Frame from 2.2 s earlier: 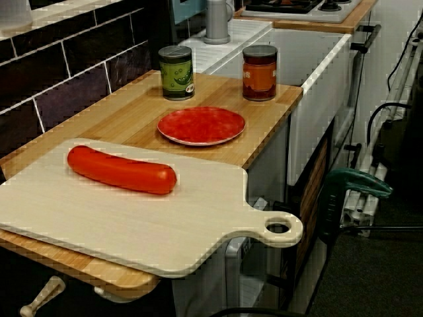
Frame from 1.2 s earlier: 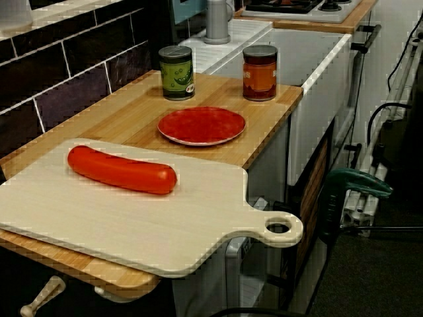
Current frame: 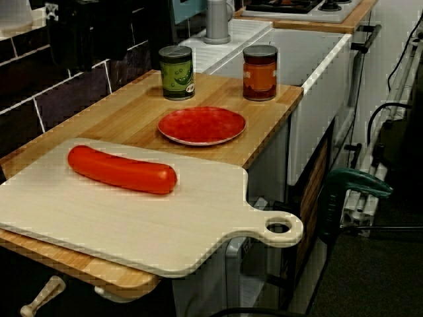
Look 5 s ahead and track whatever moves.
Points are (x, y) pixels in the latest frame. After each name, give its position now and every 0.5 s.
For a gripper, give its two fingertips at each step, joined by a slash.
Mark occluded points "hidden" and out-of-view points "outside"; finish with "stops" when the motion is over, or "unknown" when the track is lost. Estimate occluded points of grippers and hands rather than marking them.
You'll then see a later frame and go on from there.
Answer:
red sausage: (122, 171) (122, 171) (122, 171) (122, 171) (122, 171) (122, 171) (122, 171) (122, 171) (119, 173) (120, 167) (124, 157)
black robot gripper: (73, 69)/(111, 57) (74, 84)/(110, 72) (74, 100)/(109, 86) (80, 119)/(113, 103) (88, 141)/(120, 122) (96, 163)/(127, 141) (104, 169)/(132, 145) (107, 179)/(135, 158) (107, 193)/(136, 170) (112, 191)/(137, 170) (121, 178)/(140, 160)

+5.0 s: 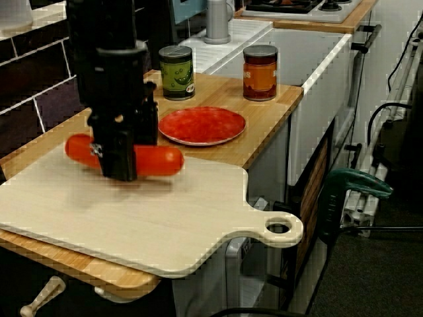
red sausage: (124, 157) (147, 135) (170, 113) (193, 91) (202, 91) (204, 99) (195, 113) (192, 119) stops
black robot gripper: (121, 178)/(140, 160) (143, 155)/(163, 139) (166, 131)/(186, 118) (188, 108)/(208, 96) (196, 108)/(217, 96) (198, 113)/(220, 100) (188, 115)/(211, 102) (188, 103)/(215, 90) (195, 82)/(227, 69) (208, 75)/(244, 63) (224, 77)/(265, 69)

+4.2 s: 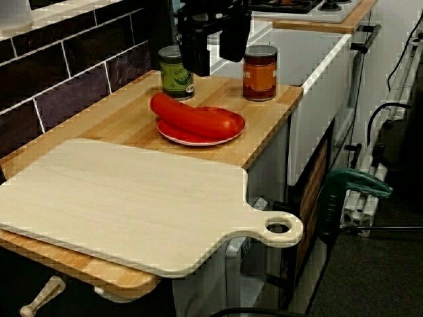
black robot gripper: (198, 74)/(231, 60) (215, 76)/(253, 66) (231, 78)/(274, 71) (247, 76)/(292, 72) (264, 71)/(307, 69) (263, 71)/(304, 68) (261, 71)/(301, 68) (257, 66)/(292, 60) (257, 64)/(288, 56) (266, 65)/(293, 57) (264, 67)/(289, 59)

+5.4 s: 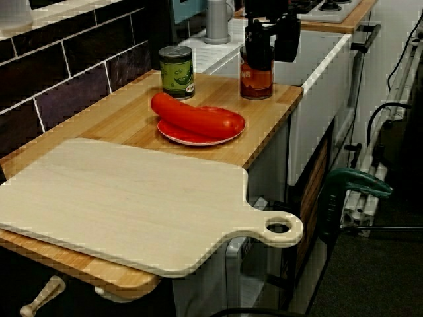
orange can: (256, 72) (232, 72) (222, 71) (215, 70) (208, 69) (208, 69) (208, 69) (208, 69) (208, 69) (223, 75) (238, 80)
green can: (176, 73) (176, 73) (176, 73) (176, 73) (175, 73) (175, 73) (175, 73) (174, 75) (171, 77) (169, 81) (167, 85)
black robot gripper: (260, 69)/(284, 61) (234, 74)/(258, 64) (225, 66)/(249, 56) (220, 56)/(244, 45) (215, 46)/(240, 34) (199, 43)/(228, 29) (183, 40)/(216, 25) (177, 46)/(211, 31) (177, 58)/(210, 44) (194, 65)/(225, 50) (210, 73)/(240, 57)

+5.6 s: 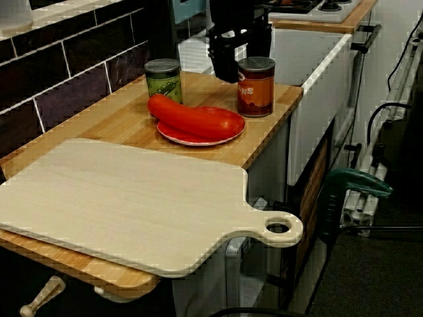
orange can: (256, 87) (260, 87) (264, 86) (268, 86) (269, 86) (269, 86) (269, 86) (269, 86) (267, 84) (261, 78) (255, 72)
black robot gripper: (230, 81)/(258, 64) (225, 76)/(253, 59) (221, 70)/(249, 53) (216, 65)/(245, 48) (225, 59)/(256, 43) (236, 53)/(272, 39) (248, 47)/(288, 34) (257, 82)/(299, 70) (259, 100)/(303, 89) (253, 94)/(293, 82) (246, 88)/(284, 76)

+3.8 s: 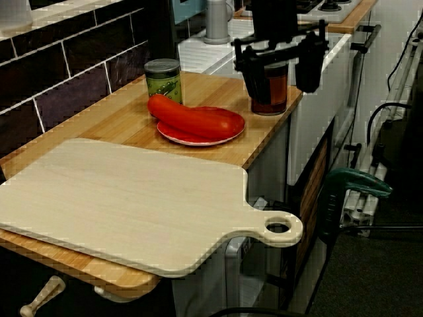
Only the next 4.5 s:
orange can: (269, 86) (263, 80) (257, 74) (251, 69) (258, 59) hidden hidden hidden hidden hidden
black robot gripper: (262, 102)/(307, 91) (255, 96)/(297, 85) (249, 90)/(288, 78) (243, 84)/(278, 72) (250, 72)/(284, 61) (247, 65)/(282, 54) (232, 64)/(269, 56) (201, 70)/(242, 67) (172, 75)/(216, 75) (149, 79)/(196, 81)

